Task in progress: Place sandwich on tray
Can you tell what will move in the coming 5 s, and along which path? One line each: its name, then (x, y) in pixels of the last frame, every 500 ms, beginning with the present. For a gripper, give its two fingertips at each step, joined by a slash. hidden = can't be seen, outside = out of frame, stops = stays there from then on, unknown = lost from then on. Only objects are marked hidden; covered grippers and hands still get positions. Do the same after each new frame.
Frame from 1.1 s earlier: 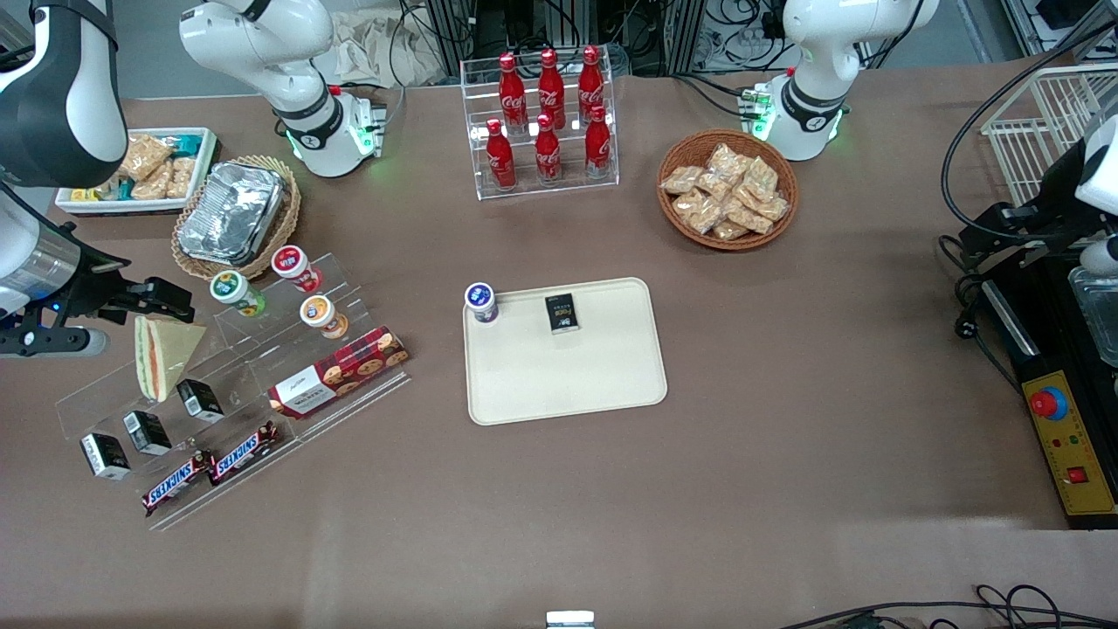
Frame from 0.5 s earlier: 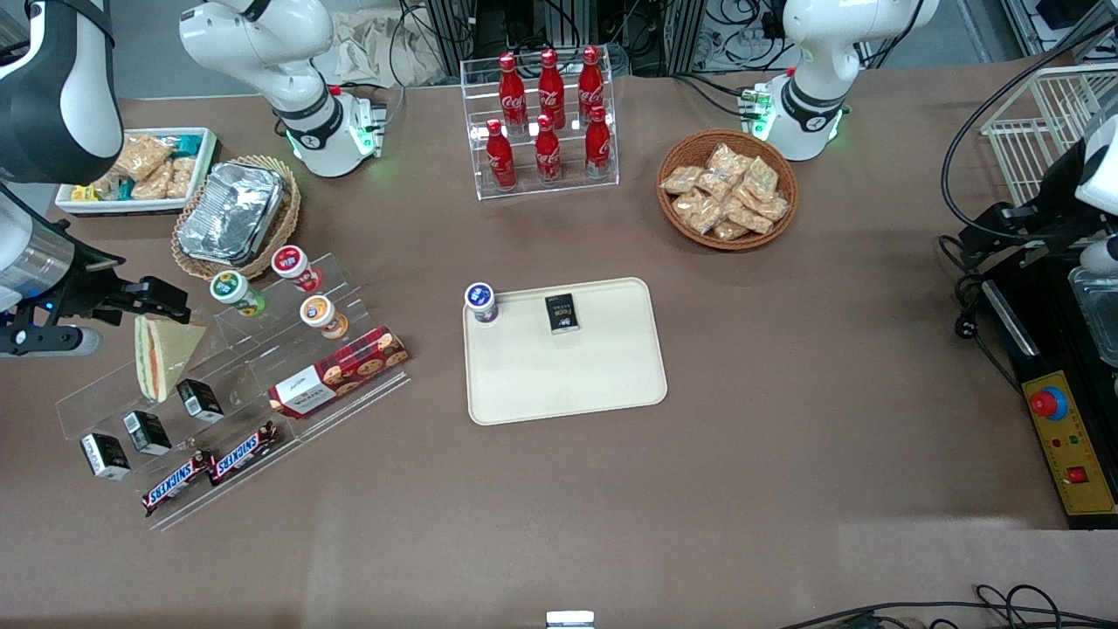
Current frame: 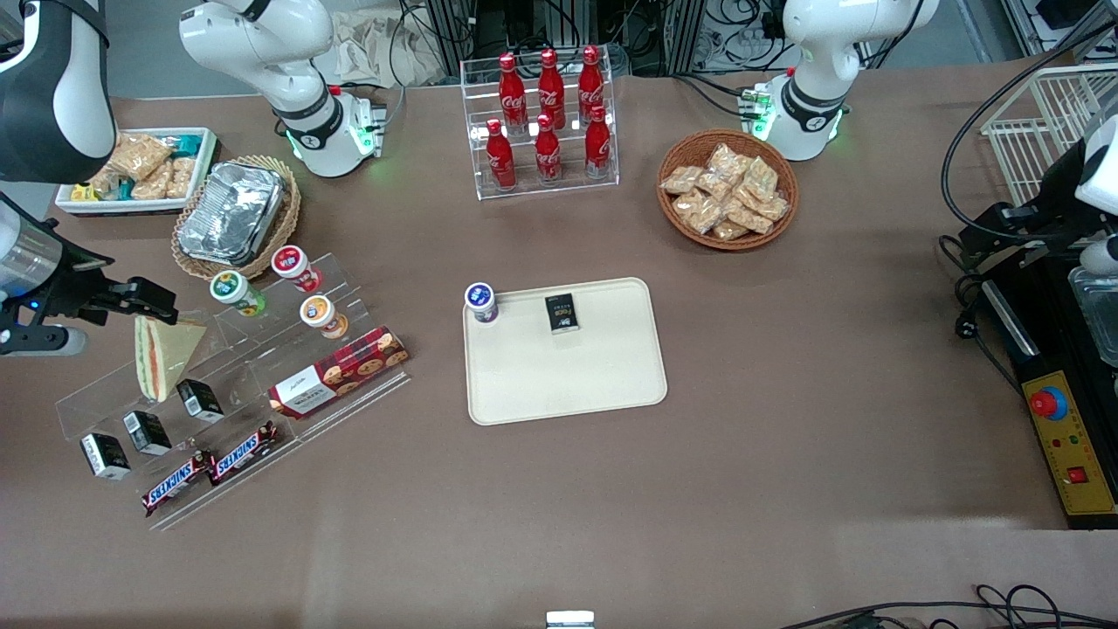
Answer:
wrapped triangular sandwich: (164, 353) (164, 353) (164, 354) (164, 354) (165, 355) (168, 357) (170, 360) (177, 369) (190, 387) (279, 347) (406, 282)
gripper: (109, 319)/(173, 319) (32, 322)/(98, 323) (43, 346)/(104, 348) (97, 352)/(152, 353) (125, 346)/(177, 346) (149, 346)/(181, 347) (160, 349)/(174, 349) (156, 361)/(167, 361) (158, 383)/(171, 380) (245, 343)/(257, 336) (385, 276)/(393, 267)

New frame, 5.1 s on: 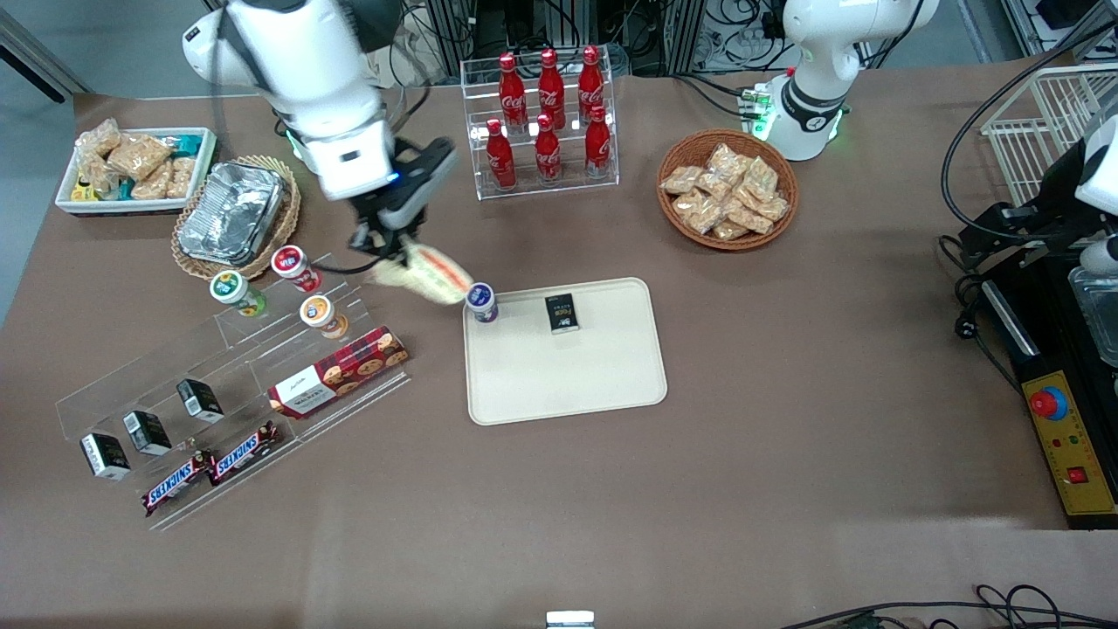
wrapped triangular sandwich: (425, 273) (517, 269) (555, 327) (564, 376) (562, 391) stops
gripper: (406, 267)/(413, 258) (507, 260)/(510, 252) (554, 324)/(553, 317) (564, 375)/(563, 367) (561, 388)/(561, 381) (562, 393)/(560, 381) (562, 407)/(560, 370) (547, 368)/(557, 325) (470, 296)/(509, 258) (355, 261)/(417, 238) (246, 276)/(316, 268)

